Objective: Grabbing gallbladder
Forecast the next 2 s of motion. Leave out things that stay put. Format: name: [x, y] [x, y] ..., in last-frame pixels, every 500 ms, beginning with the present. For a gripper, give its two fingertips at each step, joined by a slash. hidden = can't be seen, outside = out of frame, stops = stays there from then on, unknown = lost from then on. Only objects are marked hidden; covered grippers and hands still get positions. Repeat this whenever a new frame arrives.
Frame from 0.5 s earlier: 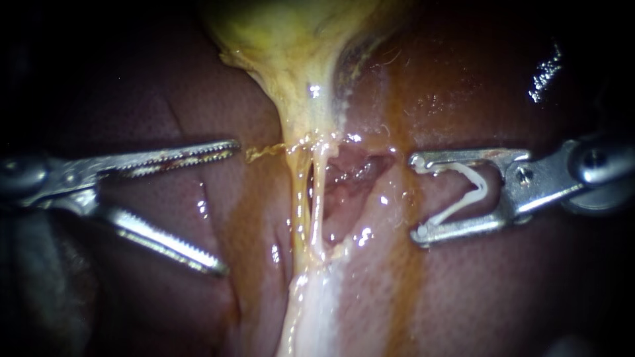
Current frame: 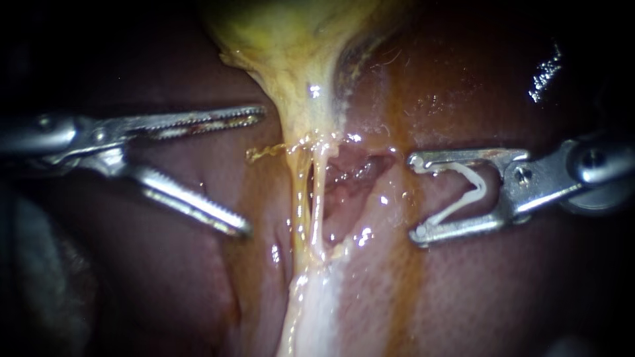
left gripper: [265, 112]/[250, 232] [282, 100]/[267, 206] [286, 123]/[277, 194] [279, 113]/[265, 158] [273, 103]/[252, 121]

